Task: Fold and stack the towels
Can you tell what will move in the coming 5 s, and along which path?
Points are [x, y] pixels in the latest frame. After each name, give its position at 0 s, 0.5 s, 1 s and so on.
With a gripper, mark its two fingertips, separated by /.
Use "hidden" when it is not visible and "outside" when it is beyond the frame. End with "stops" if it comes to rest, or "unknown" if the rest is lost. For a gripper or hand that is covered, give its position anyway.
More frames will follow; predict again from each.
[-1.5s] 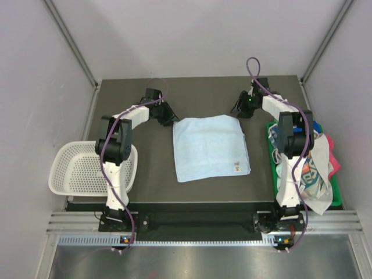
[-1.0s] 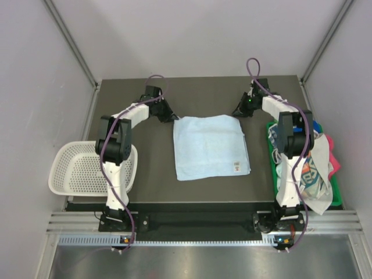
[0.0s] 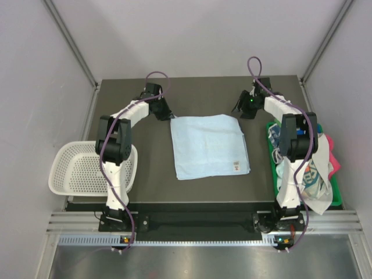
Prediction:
robot's right gripper: [232, 113]/[239, 117] [230, 115]/[235, 118] [231, 116]/[233, 118] [232, 115]/[232, 115] [230, 115]/[239, 119] [230, 118]/[230, 118] [236, 110]/[236, 110] [235, 123]/[236, 123] [235, 128]/[238, 129] [236, 116]/[240, 117] [233, 116]/[237, 118]

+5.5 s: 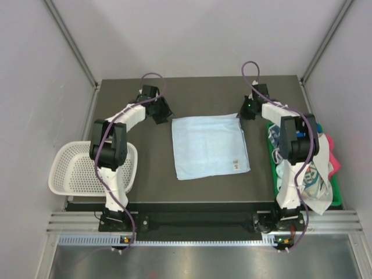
robot's left gripper: [168, 120]/[174, 116] [172, 122]/[178, 116] [175, 122]/[180, 116] [178, 120]/[179, 118] [175, 114]/[176, 113] [174, 116]/[177, 112] [175, 116]/[178, 113] [175, 119]/[178, 115] [177, 115]/[177, 115] [178, 113]/[178, 113] [176, 117]/[178, 115]

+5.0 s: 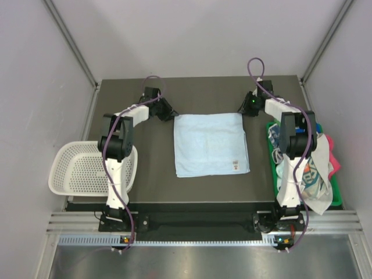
light blue towel: [210, 145] [210, 145] [210, 145] [210, 145] [213, 128] [215, 128] [212, 132] [212, 136] [214, 133] [212, 146] [207, 154]
robot's left gripper: [176, 116]/[178, 114] [174, 117]/[179, 114] [175, 117]/[180, 115] [178, 116]/[178, 116] [175, 99]/[175, 99] [174, 107]/[174, 107] [160, 110]/[160, 110] [151, 102]/[151, 102] [158, 103]/[158, 103] [148, 119]/[148, 119] [167, 114]/[167, 114]
robot's right gripper: [239, 112]/[242, 114] [240, 113]/[245, 115] [237, 114]/[241, 115] [239, 115]/[239, 115] [248, 91]/[248, 91] [259, 94]/[259, 94] [264, 102]/[264, 102] [279, 101]/[279, 101] [273, 101]/[273, 101] [280, 120]/[280, 120] [249, 106]/[249, 106]

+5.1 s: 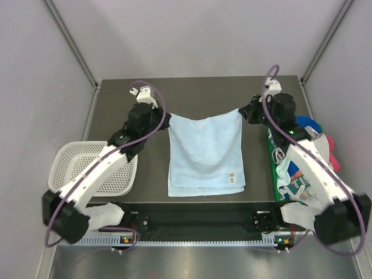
light blue towel: [206, 156] [199, 148] [198, 145] stops
robot's left gripper: [169, 115]/[169, 115] [167, 111]/[167, 111] [161, 105]/[170, 100] [161, 142]/[167, 139] [160, 158]/[165, 156] [163, 160]/[168, 159] [163, 163]/[168, 161] [162, 164]/[167, 163] [164, 164]/[166, 164] stops
robot's right gripper: [240, 109]/[240, 109] [234, 99]/[236, 100] [234, 103]/[240, 105] [237, 147]/[243, 148] [232, 164]/[238, 165] [231, 165]/[237, 166] [231, 164]/[237, 166] [231, 164]/[236, 165] [231, 164]/[236, 166] [231, 167]/[236, 168] [230, 169]/[234, 171]

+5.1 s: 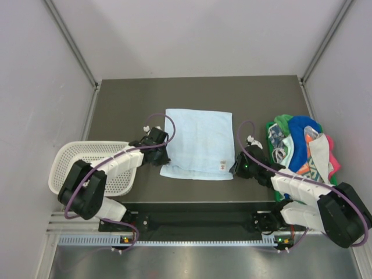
robot's left gripper: [167, 163]/[168, 162] [165, 164]/[170, 163] [164, 165]/[169, 164] [165, 165]/[170, 164] [165, 167]/[169, 166] [166, 167]/[168, 167] [167, 167]/[167, 167] [167, 159]/[167, 159] [164, 153]/[164, 153] [164, 166]/[170, 165] [166, 167]/[172, 165]
robot's right gripper: [231, 170]/[233, 171] [233, 173]/[233, 173] [233, 171]/[233, 171] [232, 165]/[232, 165] [231, 165]/[232, 165] [231, 165]/[232, 165] [231, 164]/[232, 164] [232, 163]/[232, 163] [232, 157]/[232, 157] [231, 156]/[231, 156] [230, 151]/[231, 151]

